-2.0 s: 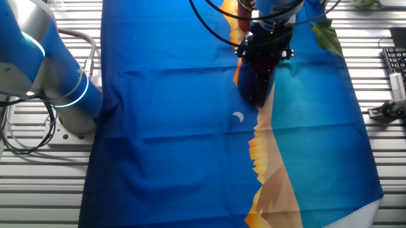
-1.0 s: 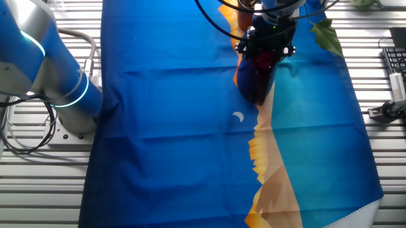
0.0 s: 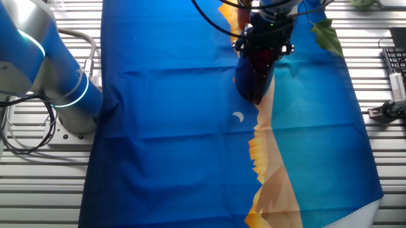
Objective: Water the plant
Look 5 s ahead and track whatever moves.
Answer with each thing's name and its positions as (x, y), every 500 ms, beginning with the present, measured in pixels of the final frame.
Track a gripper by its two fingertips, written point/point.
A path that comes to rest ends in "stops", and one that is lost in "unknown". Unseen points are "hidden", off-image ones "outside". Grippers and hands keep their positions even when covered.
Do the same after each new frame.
dark red watering can: (255, 73) (254, 72) (254, 71) (254, 70) (253, 69) (253, 68) (253, 66) stops
gripper: (244, 54)/(276, 57) (244, 53)/(276, 56) (244, 52)/(276, 55) (243, 51)/(275, 53) (242, 49)/(274, 53) (242, 48)/(274, 52) (241, 48)/(274, 51) (241, 47)/(273, 50) (241, 45)/(274, 49) stops

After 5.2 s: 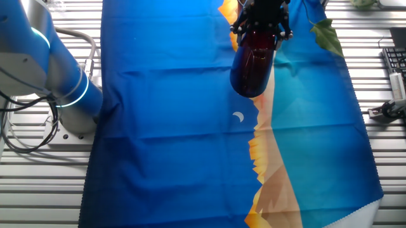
dark red watering can: (253, 63) (253, 61) (253, 61) (253, 60) (253, 58) (253, 58) (252, 57) stops
gripper: (241, 44)/(274, 47) (241, 43)/(274, 46) (240, 42)/(274, 45) (241, 41)/(274, 44) (241, 39)/(274, 43) (240, 39)/(273, 42) (240, 38)/(274, 41) stops

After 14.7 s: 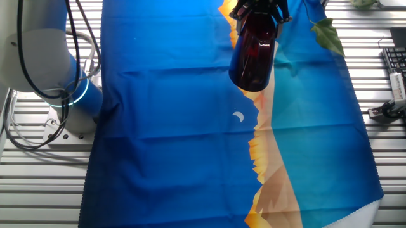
gripper: (241, 34)/(275, 36) (242, 33)/(276, 36) (244, 31)/(278, 34) (246, 29)/(280, 32) (246, 30)/(280, 33) (247, 29)/(280, 32) stops

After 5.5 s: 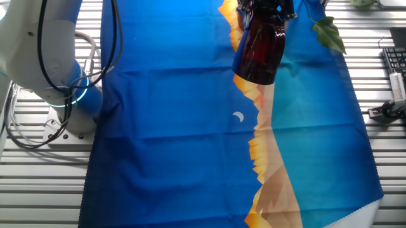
dark red watering can: (260, 46) (260, 47) (260, 47) (260, 46) (259, 47) (258, 49) (256, 51) (254, 53) (253, 56) (251, 61) (250, 66)
gripper: (249, 27)/(282, 31) (249, 27)/(282, 31) (248, 27)/(282, 30) (247, 29)/(282, 32) (246, 30)/(281, 32) (245, 32)/(280, 34) (243, 34)/(278, 35) (239, 38)/(273, 41) (238, 39)/(271, 42) (236, 44)/(269, 49) (236, 49)/(269, 54)

